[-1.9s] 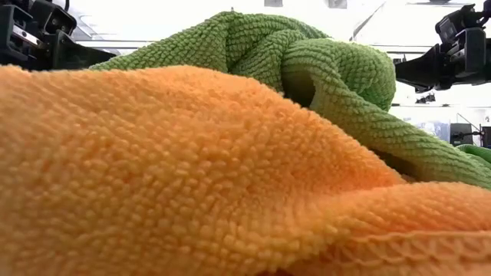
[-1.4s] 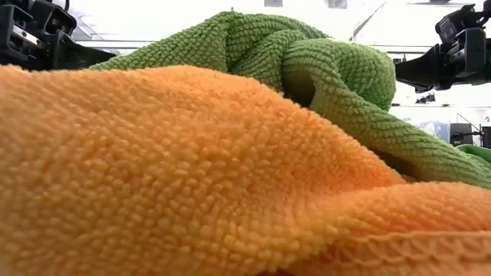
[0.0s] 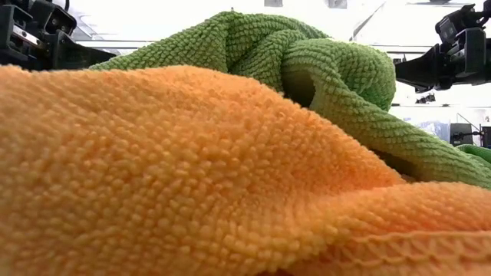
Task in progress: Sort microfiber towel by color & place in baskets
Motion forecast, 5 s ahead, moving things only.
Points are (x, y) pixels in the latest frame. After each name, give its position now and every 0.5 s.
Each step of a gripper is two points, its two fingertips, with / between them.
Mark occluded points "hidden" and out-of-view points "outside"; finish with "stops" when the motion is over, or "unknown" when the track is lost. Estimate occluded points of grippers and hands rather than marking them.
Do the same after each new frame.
robot's right gripper: (381, 74)/(381, 74) (381, 74)/(381, 74) (383, 72)/(383, 72) (387, 61)/(387, 61) (373, 21)/(373, 21) (334, 24)/(334, 24) (300, 51)/(300, 51) (274, 110)/(273, 111) (261, 151)/(259, 149) (261, 166)/(261, 166) (261, 106)/(261, 106)

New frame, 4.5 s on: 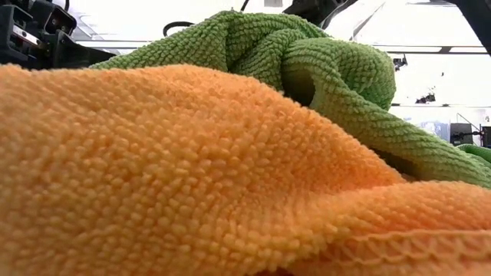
pale orange towel: hidden hidden hidden (321, 43) (375, 75) (400, 105) (407, 127) hidden hidden hidden hidden
robot's left gripper: (119, 62)/(119, 62) (119, 62)/(119, 62) (119, 62)/(119, 62) (119, 62)/(119, 62) (119, 62)/(119, 62) (119, 62)/(119, 62) (119, 62)/(119, 62) (119, 62)/(119, 62) (119, 62)/(119, 62) (120, 41)/(120, 41) (136, 42)/(136, 42)
robot's right gripper: (261, 166)/(261, 166) (261, 106)/(261, 106) (273, 39)/(273, 39) (328, 20)/(328, 20) (384, 40)/(384, 40) (389, 103)/(389, 103) (391, 114)/(395, 115) (386, 78)/(396, 82) (373, 47)/(375, 49) (361, 33)/(362, 33) (381, 56)/(381, 56)

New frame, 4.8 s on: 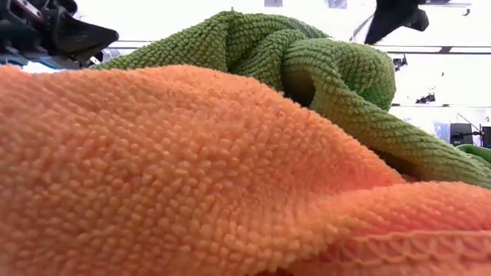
light green towel: hidden hidden hidden hidden hidden hidden hidden (29, 76) (79, 56) (135, 40) (201, 42)
robot's left gripper: (120, 40)/(120, 40) (158, 34)/(158, 34) (151, 38)/(151, 38) (99, 68)/(99, 68) (53, 108)/(62, 109) (30, 128)/(46, 130) (20, 128)/(21, 128) (80, 35)/(80, 35) outside outside outside
robot's right gripper: (369, 48)/(369, 48) (403, 68)/(403, 68) (420, 63)/(420, 63) (421, 60)/(421, 60) (430, 59)/(430, 59) (433, 58)/(433, 58) (432, 57)/(432, 57) (424, 59)/(424, 59) (403, 55)/(403, 55) (389, 50)/(389, 51) (385, 54)/(385, 54)

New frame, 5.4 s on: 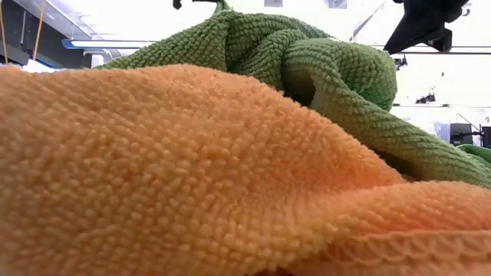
robot's left gripper: outside (230, 50)/(230, 50) (239, 98)/(239, 98) (236, 113)/(239, 112) (234, 97)/(240, 94) (232, 44)/(232, 44) (210, 35)/(210, 35) (158, 37)/(158, 37) (146, 50)/(146, 50) stops
robot's right gripper: (385, 55)/(385, 55) (385, 55)/(385, 55) (385, 55)/(385, 55) (385, 55)/(385, 55) (386, 55)/(386, 55) (383, 55)/(383, 55) (383, 55)/(383, 55) (383, 56)/(383, 56) (389, 77)/(389, 77) (439, 101)/(439, 102) (462, 121)/(452, 122)

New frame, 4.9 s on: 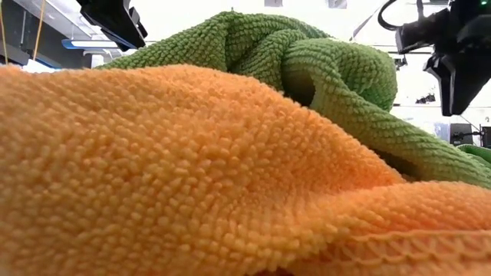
dark green towel: (476, 157) (476, 157) hidden (420, 124) hidden hidden hidden hidden hidden hidden hidden
robot's left gripper: (146, 51)/(146, 51) (146, 51)/(146, 51) (148, 52)/(148, 52) (143, 60)/(143, 60) (143, 53)/(143, 53) (143, 53)/(143, 53) (144, 53)/(144, 53) (145, 54)/(145, 54) (148, 56)/(148, 56) (151, 54)/(151, 54) (160, 57)/(160, 56)
robot's right gripper: (456, 116)/(448, 117) (484, 166)/(471, 164) (472, 189)/(471, 188) (353, 63)/(353, 63) (276, 1)/(276, 1) (238, 64)/(238, 64) (241, 109)/(243, 110) (248, 87)/(253, 90) (282, 73)/(282, 73) (326, 67)/(326, 67) (356, 77)/(356, 77)

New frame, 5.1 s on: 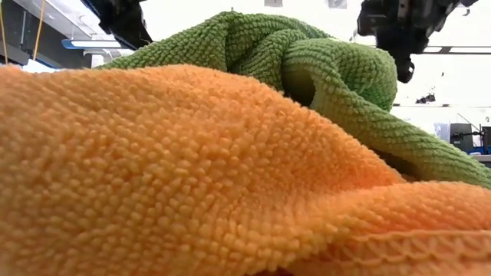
robot's left gripper: (162, 63)/(162, 62) (119, 113)/(120, 113) (89, 143)/(87, 144) (89, 151)/(89, 152) (106, 106)/(106, 106) (65, 134)/(66, 136) (53, 139)/(62, 142) (50, 147)/(58, 151) (104, 110)/(104, 110) outside outside
robot's right gripper: (363, 84)/(363, 84) (374, 99)/(374, 99) (365, 93)/(365, 93) (365, 93)/(365, 93) (368, 92)/(368, 92) (367, 92)/(367, 92) (363, 91)/(363, 91) (361, 91)/(361, 91) (366, 95)/(366, 95) (363, 92)/(363, 92) (363, 92)/(363, 92)

